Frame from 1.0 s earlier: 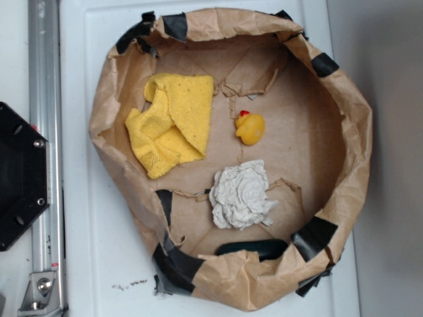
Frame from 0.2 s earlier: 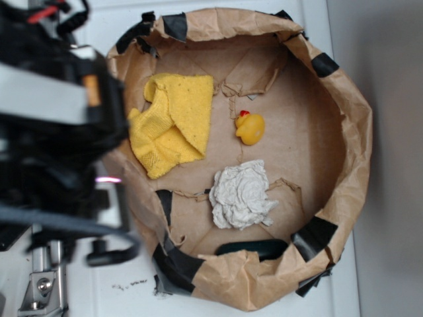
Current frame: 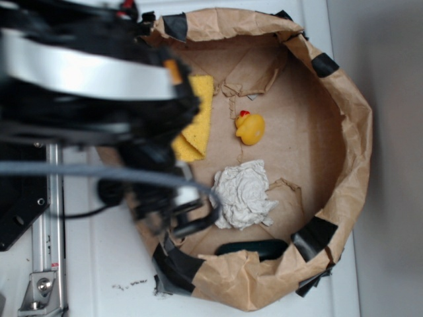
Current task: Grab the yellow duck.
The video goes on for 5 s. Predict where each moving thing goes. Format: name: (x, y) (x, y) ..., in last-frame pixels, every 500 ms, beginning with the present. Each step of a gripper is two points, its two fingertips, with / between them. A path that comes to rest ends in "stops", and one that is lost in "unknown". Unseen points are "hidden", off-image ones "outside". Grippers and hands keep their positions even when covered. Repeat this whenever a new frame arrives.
yellow rubber duck: (250, 128) hidden hidden hidden hidden hidden (254, 126) (246, 136) (233, 151) (233, 151) hidden
crumpled white paper: (242, 195) (242, 195) (242, 195) (242, 195) (242, 195) (242, 195) (242, 195) (233, 204) (219, 218) stops
black robot gripper: (159, 89)/(159, 149) (219, 73)/(219, 118) (231, 69)/(231, 112) (236, 75)/(236, 119) (240, 76)/(243, 120) (244, 76)/(250, 119) (248, 76)/(258, 118) (242, 95)/(255, 134) (228, 127)/(246, 162) (224, 134)/(240, 166) (229, 141)/(238, 160)

